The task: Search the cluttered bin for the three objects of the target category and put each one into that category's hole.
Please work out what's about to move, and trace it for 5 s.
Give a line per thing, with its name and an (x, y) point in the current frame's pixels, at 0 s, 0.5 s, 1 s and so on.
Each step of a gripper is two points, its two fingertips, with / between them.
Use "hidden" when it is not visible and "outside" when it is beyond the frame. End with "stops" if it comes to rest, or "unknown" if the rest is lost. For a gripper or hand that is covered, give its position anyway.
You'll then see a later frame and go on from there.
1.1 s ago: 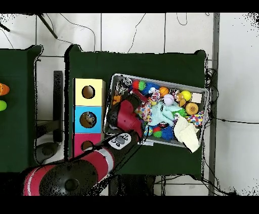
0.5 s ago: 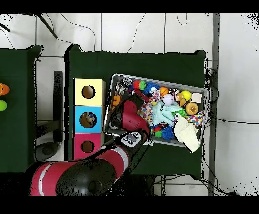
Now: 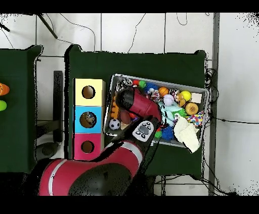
gripper: (145, 88)/(150, 93) (136, 92)/(141, 97) (137, 90)/(143, 95) (138, 88)/(144, 92) (138, 87)/(145, 90) (139, 86)/(145, 88) stops

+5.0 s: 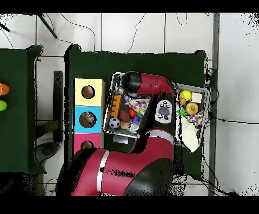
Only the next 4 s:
gripper: (139, 86)/(145, 88) (139, 86)/(145, 88) (139, 86)/(145, 88) (139, 86)/(145, 88) (139, 86)/(145, 88) (138, 86)/(145, 88) (138, 84)/(145, 86) (139, 82)/(146, 83) (141, 80)/(148, 81)

